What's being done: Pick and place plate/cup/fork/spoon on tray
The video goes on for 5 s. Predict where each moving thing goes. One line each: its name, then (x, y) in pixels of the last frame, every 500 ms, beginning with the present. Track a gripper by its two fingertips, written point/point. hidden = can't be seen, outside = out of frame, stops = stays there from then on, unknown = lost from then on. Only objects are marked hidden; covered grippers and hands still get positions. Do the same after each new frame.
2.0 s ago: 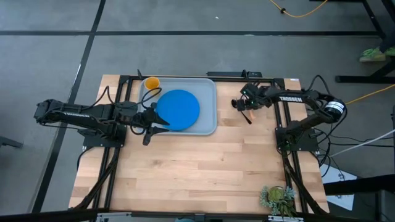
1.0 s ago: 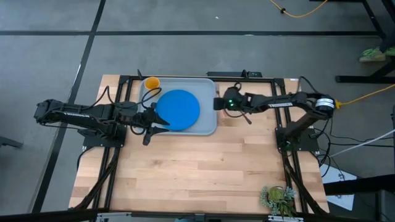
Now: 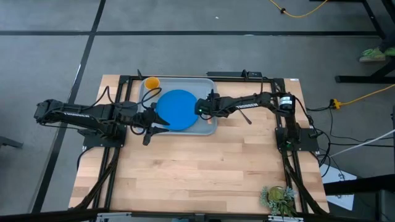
dark metal spoon: (241, 112) (241, 112) (241, 112) (241, 112) (241, 112) (241, 112) (241, 112) (241, 112) (230, 108) (209, 102) (203, 107)
robot's right gripper: (208, 108)/(210, 109) (209, 109)/(211, 109) (208, 109)/(212, 110) (212, 108)/(216, 107) (234, 110)/(238, 109) (240, 111)/(243, 109) (240, 114)/(243, 111) (241, 114)/(242, 113) (229, 107)/(229, 107) (208, 104)/(208, 104) (203, 109)/(203, 110)

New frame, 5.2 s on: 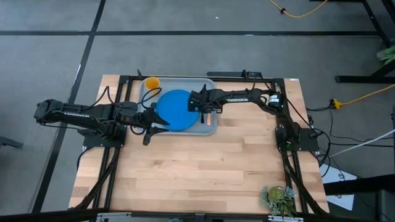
robot's right gripper: (202, 109)/(203, 109) (204, 108)/(205, 108) (204, 108)/(205, 108) (204, 108)/(205, 108) (204, 109)/(205, 109) (205, 118)/(206, 118) (206, 121)/(207, 121) (206, 121)/(208, 121) (198, 130)/(200, 128) (198, 150)/(198, 149) (201, 157)/(201, 155)

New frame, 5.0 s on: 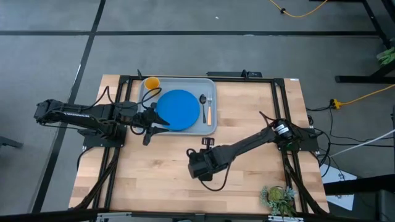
robot's left gripper: (170, 125)/(169, 130) (170, 125)/(169, 130) (170, 125)/(169, 130) (170, 125)/(169, 130) (170, 125)/(169, 130) (170, 125)/(169, 130) (170, 125)/(169, 130) (170, 125)/(169, 130) (167, 122)/(166, 127) (159, 124)/(158, 129) (157, 125)/(156, 130)
robot's right gripper: (201, 157)/(201, 155) (207, 158)/(207, 156) (230, 147)/(230, 145) (240, 143)/(240, 141) (244, 138)/(244, 136) (249, 134)/(248, 132) stops

